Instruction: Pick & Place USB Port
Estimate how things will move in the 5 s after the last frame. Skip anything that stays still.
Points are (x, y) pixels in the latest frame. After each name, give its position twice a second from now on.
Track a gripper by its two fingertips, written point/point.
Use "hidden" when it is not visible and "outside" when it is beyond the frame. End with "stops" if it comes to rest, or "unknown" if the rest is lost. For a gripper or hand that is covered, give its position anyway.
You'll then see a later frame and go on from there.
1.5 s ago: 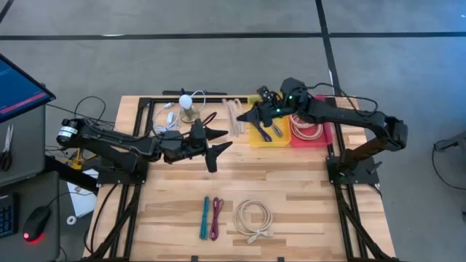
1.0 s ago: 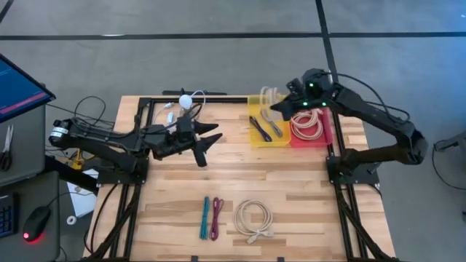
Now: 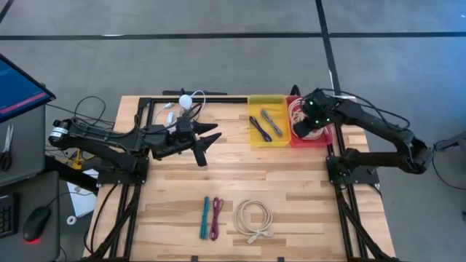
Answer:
robot's left gripper: (218, 125)/(221, 133) (218, 125)/(222, 133) (218, 125)/(222, 133) (218, 126)/(222, 133) (219, 126)/(222, 133) (218, 146)/(218, 149) (206, 159)/(206, 159) (209, 184)/(209, 184) (206, 204)/(206, 204) (206, 213)/(206, 213) (202, 208)/(206, 210)
robot's right gripper: (302, 126)/(302, 126) (302, 130)/(302, 130) (295, 129)/(300, 126) (286, 126)/(285, 122) (294, 119)/(292, 114) (286, 121)/(284, 117) (283, 121)/(281, 117) stops

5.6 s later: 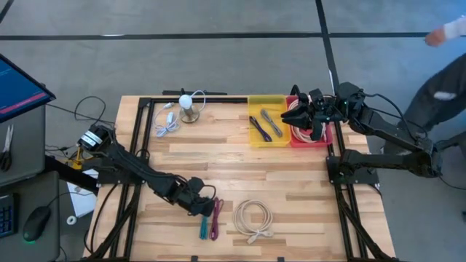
teal cable bundle: (205, 218) (205, 219) (206, 220) (205, 210) (209, 182) (213, 156) (221, 138) stops
robot's left gripper: (201, 205)/(208, 208) (207, 210)/(213, 213) (209, 212)/(210, 212) (207, 212)/(207, 213) (209, 181)/(209, 181) (216, 146)/(217, 146) (221, 128)/(221, 128) stops
robot's right gripper: (282, 119)/(281, 116) (282, 119)/(281, 116) (282, 119)/(281, 116) (282, 120)/(281, 116) (282, 120)/(281, 116) (281, 121)/(280, 118) (262, 130)/(262, 127) (245, 136)/(244, 134) (229, 141)/(228, 136) (221, 144)/(220, 139) (223, 144)/(223, 138)

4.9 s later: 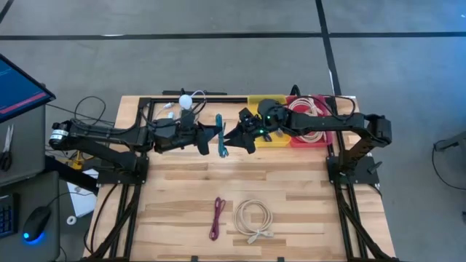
teal cable bundle: (221, 136) (221, 136) (226, 139) (228, 140) (228, 137) (228, 136) (241, 130) (256, 122) (272, 114) (273, 117) (270, 122)
robot's left gripper: (222, 127)/(222, 128) (222, 127)/(222, 128) (223, 128)/(223, 128) (229, 131)/(229, 132) (228, 127)/(228, 127) (228, 127)/(229, 128) (224, 124)/(226, 126) (213, 122)/(215, 126) stops
robot's right gripper: (223, 144)/(223, 139) (222, 144)/(221, 138) (221, 142)/(220, 136) (221, 142)/(221, 138) (222, 144)/(222, 141) (222, 142)/(222, 141) (225, 132)/(225, 132) (255, 117)/(255, 117) (269, 113)/(270, 113) (272, 119)/(272, 119) (270, 122)/(274, 120)

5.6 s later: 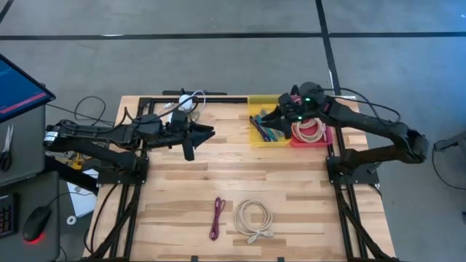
white coiled cable: (253, 220) (253, 220) (253, 220) (253, 220) (253, 220) (253, 220) (253, 220) (254, 221) (253, 211) (269, 174) (293, 141)
robot's right gripper: (260, 124)/(260, 120) (283, 127)/(280, 122) (282, 136)/(279, 132) (282, 162)/(280, 158) (267, 180)/(269, 176) (264, 199)/(267, 197) (266, 210)/(269, 207) (263, 214)/(266, 212) (264, 204)/(264, 204) (282, 165)/(282, 165) (313, 136)/(313, 136)

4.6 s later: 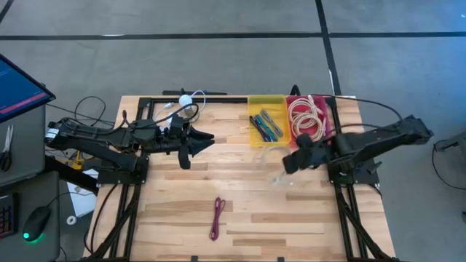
white coiled cable: (273, 166) (297, 134) (308, 119) stops
robot's left gripper: (214, 136)/(215, 141) (214, 136)/(215, 141) (214, 136)/(215, 141) (214, 136)/(215, 140) (214, 136)/(215, 141) (214, 136)/(215, 141) (214, 136)/(215, 141) (213, 149)/(213, 151) (208, 168)/(208, 168) (212, 193)/(212, 193) (215, 205)/(215, 205)
robot's right gripper: (287, 159)/(287, 159) (317, 131)/(317, 131) (328, 114)/(328, 114) (323, 114)/(323, 114) (319, 115)/(322, 115) (296, 122)/(300, 121) (282, 121)/(283, 119) (278, 139)/(277, 135) (278, 139)/(277, 135) (277, 141)/(277, 138) (277, 143)/(277, 140)

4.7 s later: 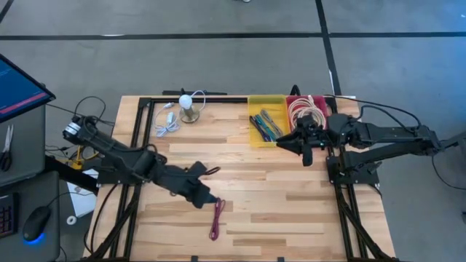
maroon cable bundle: (216, 218) (216, 218) (216, 218) (216, 218) (217, 218) (218, 218) (221, 217) (226, 216) (230, 182) (236, 147) (246, 128)
robot's left gripper: (217, 201)/(217, 201) (213, 213)/(213, 213) (216, 213)/(219, 214) (215, 210)/(222, 213) (214, 208)/(222, 211) (216, 207)/(223, 209) (218, 206)/(220, 207) (230, 207)/(231, 207) (237, 168)/(237, 169) (233, 137)/(234, 137) (251, 112)/(252, 113)
robot's right gripper: (277, 145)/(277, 141) (277, 143)/(277, 140) (278, 146)/(278, 142) (279, 145)/(279, 141) (280, 145)/(280, 141) (280, 145)/(280, 140) (280, 144)/(280, 140) (280, 137)/(280, 133) (280, 135)/(280, 131) (280, 135)/(280, 131) (297, 127)/(297, 123)

